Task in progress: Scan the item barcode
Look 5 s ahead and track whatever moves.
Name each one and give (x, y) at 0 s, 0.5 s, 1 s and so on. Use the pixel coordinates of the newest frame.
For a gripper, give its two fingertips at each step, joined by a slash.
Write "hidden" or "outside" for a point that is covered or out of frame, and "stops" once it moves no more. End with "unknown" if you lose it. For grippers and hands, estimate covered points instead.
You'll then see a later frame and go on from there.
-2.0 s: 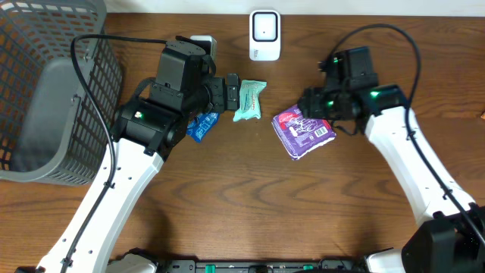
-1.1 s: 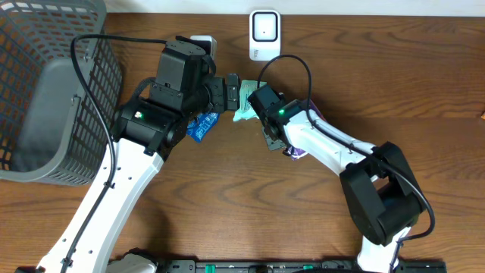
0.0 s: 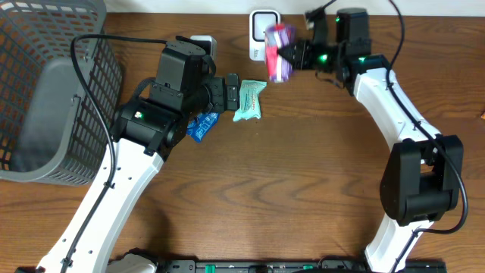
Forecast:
purple and red packet: (279, 53) (265, 34) (255, 42) (254, 26) (257, 22) (279, 23) (318, 38) (330, 45) stops
right gripper: (278, 49)/(280, 55) (269, 31)/(270, 37) (262, 38)/(264, 42) (261, 23)/(262, 28) (264, 17)/(266, 22) (289, 14)/(290, 21) (331, 26)/(330, 35) (344, 35)/(346, 50) (345, 23)/(353, 45) (343, 26)/(352, 46) (340, 39)/(346, 51)

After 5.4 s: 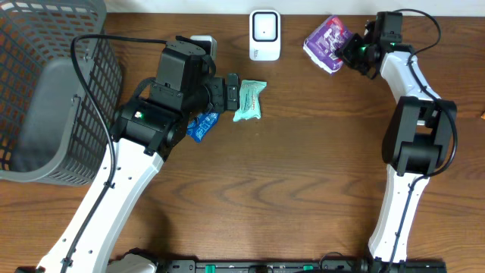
purple and red packet: (329, 45) (361, 51) (383, 64) (347, 85) (343, 93) (341, 93) (330, 91) (304, 63) (284, 26) (306, 30) (385, 53)
right gripper: (338, 49)/(340, 55) (365, 47)/(365, 55) (371, 57)/(369, 66) (329, 73)/(326, 83) (332, 63)/(334, 75) (356, 73)/(359, 78) (342, 81)/(344, 86) (316, 60)/(318, 65) (298, 23)/(299, 30) (318, 29)/(319, 35) (396, 49)/(397, 56)

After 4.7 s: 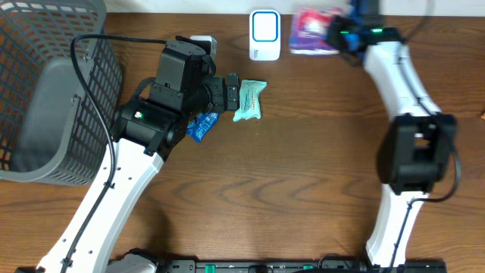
purple and red packet: (316, 32) (429, 72) (463, 112) (471, 130) stops
mint green packet: (249, 100) (249, 100) (249, 100) (249, 100) (249, 100) (249, 100) (250, 100) (251, 100) (254, 100) (258, 106) (260, 108)
right gripper: (328, 31)/(329, 38) (440, 65)/(441, 72) outside (415, 71)/(418, 77) (356, 73)/(358, 79) (268, 81)/(270, 87) (253, 96)/(255, 102) (252, 104)/(254, 110) (261, 107)/(263, 114) (283, 112)/(284, 119) (269, 97)/(271, 107)

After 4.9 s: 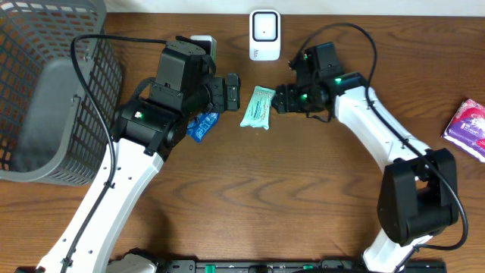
mint green packet: (260, 108) (264, 110) (270, 114) (286, 116) (289, 116) (286, 116) (275, 107) (271, 105) (267, 104) (264, 103) (267, 84)
right gripper: (274, 97)/(275, 107) (263, 102)/(265, 112) (271, 114)/(272, 122) (285, 114)/(286, 121) (284, 108)/(286, 115) (286, 112)/(288, 119) (279, 103)/(281, 109) (273, 102)/(275, 108) (268, 101)/(270, 107) (262, 101)/(264, 106) (264, 81)/(266, 86)

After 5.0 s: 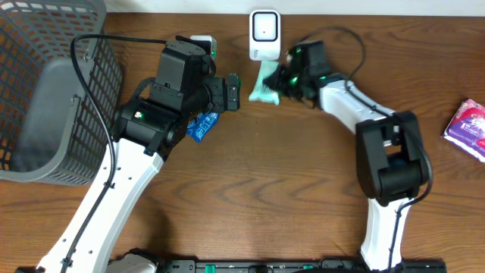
mint green packet: (267, 83) (280, 27) (270, 17) (262, 15) (297, 29) (377, 47) (457, 65) (447, 85) stops
right gripper: (264, 80)/(266, 85) (274, 29)/(277, 34) (266, 13)/(268, 19) (260, 10)/(262, 15) (292, 26)/(294, 31) (371, 44)/(374, 50) (451, 63)/(454, 68) (437, 74)/(446, 83) (469, 36)/(472, 47) (321, 51)/(324, 56) (271, 73)/(274, 80)

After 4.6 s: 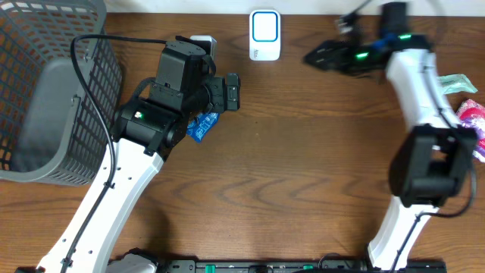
blue Oreo pack: (209, 117) (209, 117) (209, 117) (210, 117) (223, 116) (282, 114) (332, 110) (337, 112) (314, 122) (305, 122) (304, 118)
right gripper: (305, 58)/(307, 62) (266, 76)/(268, 83) (231, 91)/(234, 102) (223, 94)/(226, 102) (234, 95)/(236, 101) (286, 92)/(288, 98) (329, 95)/(333, 101) (326, 93)/(324, 102) (296, 103)/(292, 112) (287, 104)/(284, 114) (288, 102)/(288, 111)

